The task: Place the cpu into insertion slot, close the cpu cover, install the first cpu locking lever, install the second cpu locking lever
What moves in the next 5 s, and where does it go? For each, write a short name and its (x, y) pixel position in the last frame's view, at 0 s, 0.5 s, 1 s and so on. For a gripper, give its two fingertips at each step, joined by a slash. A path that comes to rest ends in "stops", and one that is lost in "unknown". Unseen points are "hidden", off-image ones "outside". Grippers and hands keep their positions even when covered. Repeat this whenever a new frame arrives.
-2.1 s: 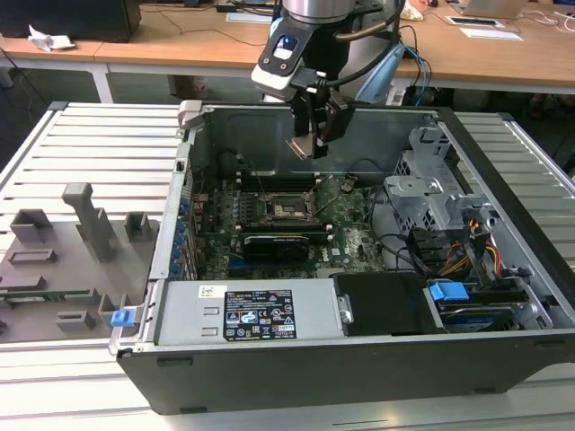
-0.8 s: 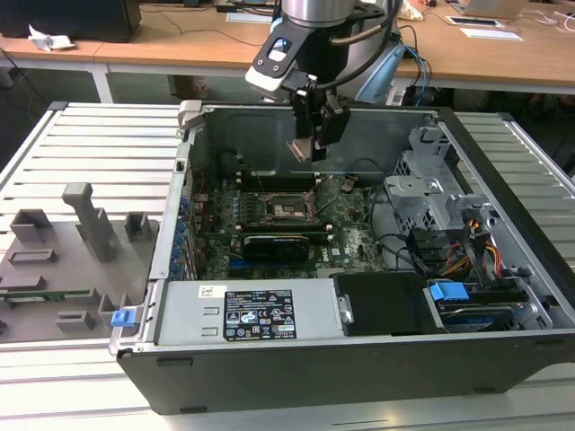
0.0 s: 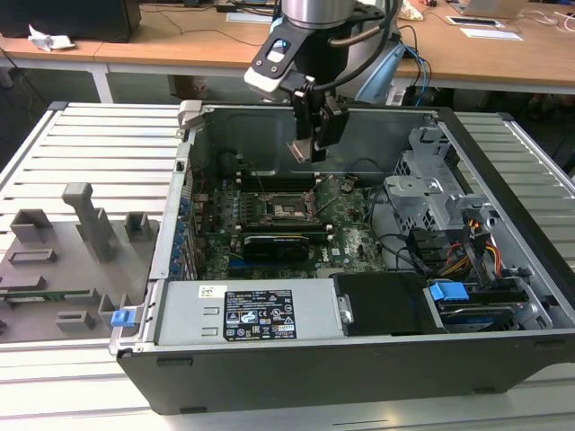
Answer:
silver square CPU: (305, 150) (305, 151) (305, 152) (305, 153) (305, 154) (306, 156) (306, 157) (306, 158) (306, 160) stops
gripper: (316, 163)/(304, 144) (316, 163)/(304, 145) (316, 164)/(305, 145) (316, 165)/(305, 147) (315, 167)/(306, 148) (314, 170)/(307, 150) (313, 170)/(308, 151) (313, 171)/(308, 152) (313, 174)/(307, 155) stops

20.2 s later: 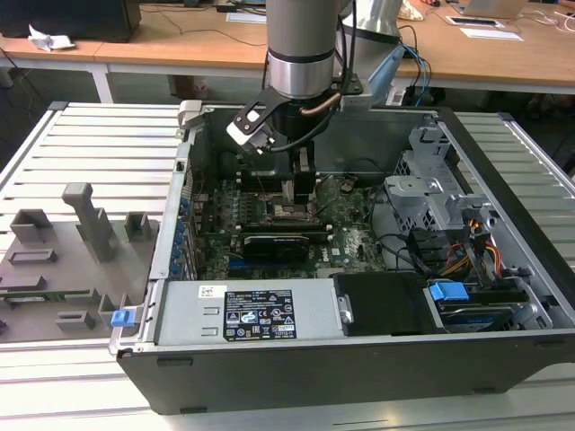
silver square CPU: (296, 191) (295, 195) (294, 199) (293, 200) (293, 201) (292, 202) stops
gripper: (301, 205)/(298, 186) (300, 208)/(298, 189) (298, 212)/(296, 193) (298, 213)/(295, 194) (295, 214)/(293, 195) (294, 215)/(292, 197) stops

